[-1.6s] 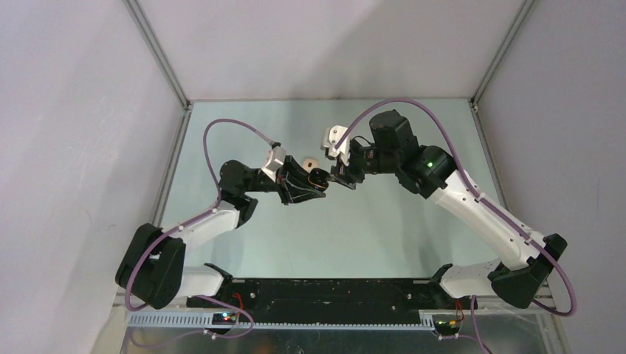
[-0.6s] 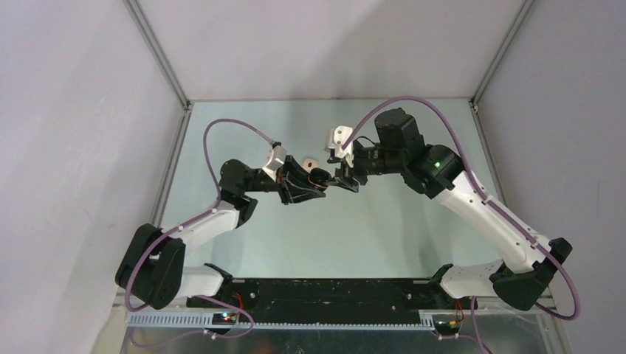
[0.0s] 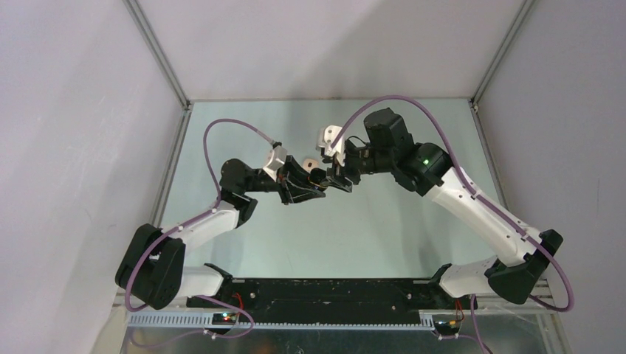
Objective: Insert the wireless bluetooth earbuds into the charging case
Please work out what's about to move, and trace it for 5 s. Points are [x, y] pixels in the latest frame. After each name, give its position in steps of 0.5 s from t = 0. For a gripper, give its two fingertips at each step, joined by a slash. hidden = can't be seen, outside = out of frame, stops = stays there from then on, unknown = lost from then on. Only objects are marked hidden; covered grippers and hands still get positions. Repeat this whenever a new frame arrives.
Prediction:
robot's right gripper: [320, 182]/[322, 162] [320, 180]/[322, 161] [317, 180]/[319, 163] [314, 182]/[315, 166] [320, 172]/[322, 156] [319, 169]/[321, 153] [317, 172]/[319, 155] [319, 175]/[321, 158] [318, 177]/[320, 160] stops

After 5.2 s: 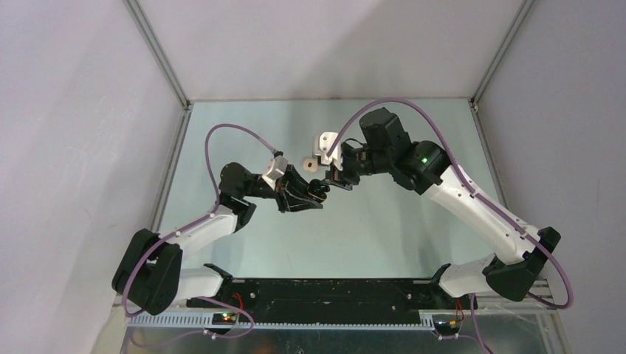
black charging case: [318, 190] [316, 191] [313, 183] [299, 166] [295, 166] stops
black earbud: [325, 189] hidden hidden [359, 263] [361, 264] [362, 265] hidden hidden hidden [347, 211] [351, 200]
robot's left gripper: [324, 198]/[323, 204] [324, 196]/[323, 203] [324, 193]/[323, 199] [306, 172]/[306, 179] stops
robot's right gripper: [320, 182]/[320, 166] [319, 192]/[318, 176] [321, 188]/[321, 172] [364, 217]/[359, 200] [370, 238]/[362, 227] [371, 262]/[362, 255] [368, 264]/[359, 259] [367, 267]/[361, 264] [360, 259]/[357, 256] [348, 205]/[349, 203] [350, 199]/[357, 196]

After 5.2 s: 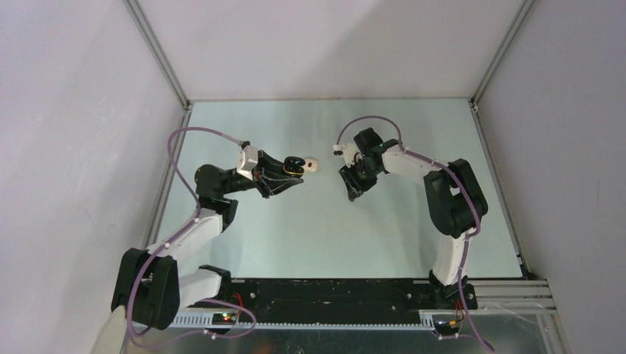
black earbud: [351, 199] [351, 198] [348, 203] [345, 207] [343, 209] [343, 209] hidden hidden hidden hidden hidden
robot's right gripper: [351, 198]/[357, 193] [361, 187]/[367, 180] [350, 200]/[354, 193] [350, 205]/[353, 199] [353, 196]/[356, 188] [350, 211]/[345, 202] [345, 217]/[340, 209] [344, 213]/[339, 207] [344, 211]/[340, 207] [342, 211]/[340, 209] [342, 181]/[341, 178]

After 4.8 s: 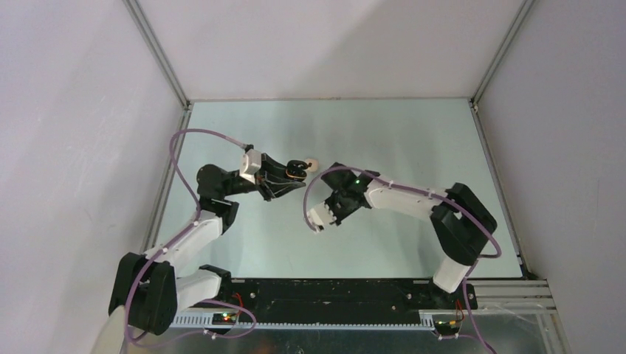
black charging case: [296, 170] [306, 159] [317, 145] [328, 149] [324, 150] [328, 158] stops
black earbud: hidden hidden [349, 108] [339, 135] [335, 145] [328, 152] [328, 156] hidden hidden hidden hidden
robot's left gripper: [305, 175]/[305, 182] [314, 164]/[315, 171] [325, 149]/[327, 154] [340, 158]/[341, 164] [329, 154]/[332, 159] [335, 162]/[337, 168] stops
robot's right gripper: [340, 208]/[339, 206] [357, 142]/[358, 139] [356, 104]/[357, 102] [336, 135]/[335, 132] [337, 141]/[337, 138] [325, 152]/[325, 148] stops

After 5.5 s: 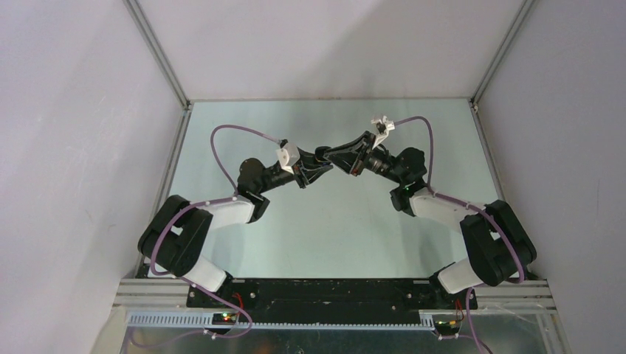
black charging case: [323, 155] [322, 156] [322, 158] [322, 158] [322, 157] [321, 160] [320, 162] [319, 165] [319, 179] [321, 187] [326, 184]
black earbud: hidden hidden hidden hidden hidden hidden hidden [327, 156] [327, 176] [327, 187] [328, 180]
robot's left gripper: [331, 159]/[333, 165] [330, 159]/[332, 165] [329, 162]/[331, 168] [329, 161]/[331, 166] [329, 160]/[331, 166] [328, 161]/[331, 167] [327, 162]/[329, 168] [327, 167]/[328, 174] [327, 179]/[327, 187] [334, 196]/[332, 204] [338, 199]/[336, 206]
robot's right gripper: [324, 153]/[325, 151] [322, 152]/[323, 150] [320, 155]/[321, 153] [320, 155]/[321, 153] [321, 154]/[322, 152] [320, 155]/[321, 153] [318, 155]/[319, 153] [328, 150]/[328, 148] [331, 180]/[329, 175] [327, 194]/[325, 190] [326, 194]/[324, 190]

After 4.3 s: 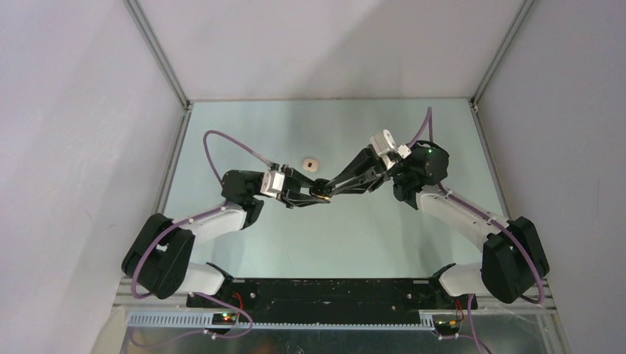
black charging case: [320, 189] [324, 185] [328, 181] [332, 175] [334, 173] [333, 172] [331, 171] [330, 171] [330, 170] [329, 169] [330, 177]
black earbud: [327, 189] [328, 182] [329, 176] [331, 169] [331, 167] [330, 168] [330, 168] hidden hidden hidden hidden
robot's left gripper: [331, 192]/[330, 200] [336, 200]/[333, 208] [339, 191]/[338, 198] [343, 181]/[342, 188] [343, 179]/[343, 186] [342, 179]/[342, 185] [341, 177]/[341, 183] [340, 177]/[340, 183] [340, 177]/[340, 183] stops
robot's right gripper: [328, 191]/[326, 186] [327, 196]/[325, 191] [328, 180]/[327, 176] [332, 164]/[331, 161] [331, 165]/[331, 161] [330, 166]/[330, 162] [330, 167]/[330, 164] [328, 168]/[328, 165] [326, 169]/[326, 166] [326, 174]/[325, 163] [335, 173]/[333, 155]

